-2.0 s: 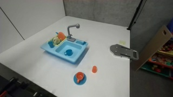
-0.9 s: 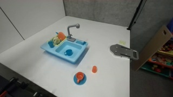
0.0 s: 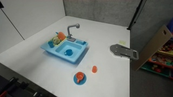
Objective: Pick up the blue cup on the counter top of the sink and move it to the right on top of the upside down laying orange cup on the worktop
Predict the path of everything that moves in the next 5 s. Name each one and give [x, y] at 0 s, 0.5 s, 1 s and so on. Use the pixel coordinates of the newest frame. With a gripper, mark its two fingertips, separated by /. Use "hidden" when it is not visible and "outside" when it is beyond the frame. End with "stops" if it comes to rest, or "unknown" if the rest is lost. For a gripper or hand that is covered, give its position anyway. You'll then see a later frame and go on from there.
gripper: [1, 9]/outside [19, 14]/[12, 12] [31, 23]/[24, 20] [40, 31]/[32, 29] [41, 32]/[33, 30] [44, 34]/[36, 32] [49, 38]/[41, 36] [51, 42]/[43, 40] [52, 43]/[44, 41] [53, 43]/[46, 41] [54, 43]/[47, 42]

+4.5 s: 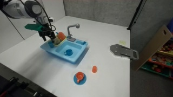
blue plastic tumbler cup: [51, 44] [51, 44] [51, 44] [51, 44] [52, 41] [57, 38] [66, 41] [74, 44] [81, 45] [86, 45] [87, 46]
gripper: [53, 43]/[46, 41] [54, 43]/[47, 42] [54, 44]/[47, 42] [53, 45]/[49, 44] [54, 41]/[51, 40] [59, 37]/[56, 37] [67, 41]/[64, 40] [76, 46]/[73, 44] [85, 45]/[82, 43] [88, 47]/[85, 44] [87, 47]/[84, 44]

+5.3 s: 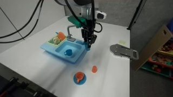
blue plastic tumbler cup: [87, 46] [92, 50] [96, 56] [97, 59] [97, 61] [97, 62] [96, 62] [96, 62] [95, 63] stops
gripper: [89, 48]/[86, 45] [94, 52]/[91, 49] [97, 58]/[95, 55] [98, 62]/[96, 58] [98, 64]/[96, 60] [98, 64]/[96, 60] [97, 64]/[95, 60] [96, 65]/[95, 61] [96, 66]/[94, 62] stops

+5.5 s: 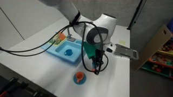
gripper: [95, 67]/[94, 63] [95, 67]/[94, 63] [95, 67]/[94, 63] [95, 67]/[94, 63] [95, 67]/[94, 63] [97, 68]/[93, 61] [98, 67]/[94, 59] [100, 61]/[94, 53] [98, 55]/[91, 48] [95, 48]/[87, 42] [92, 39]/[83, 35]

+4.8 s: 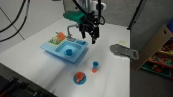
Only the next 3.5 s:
gripper: [93, 44]/[84, 39] [89, 30]/[79, 27] [76, 16]/[65, 15] [62, 9]/[49, 7] [56, 5]/[39, 2] outside outside outside

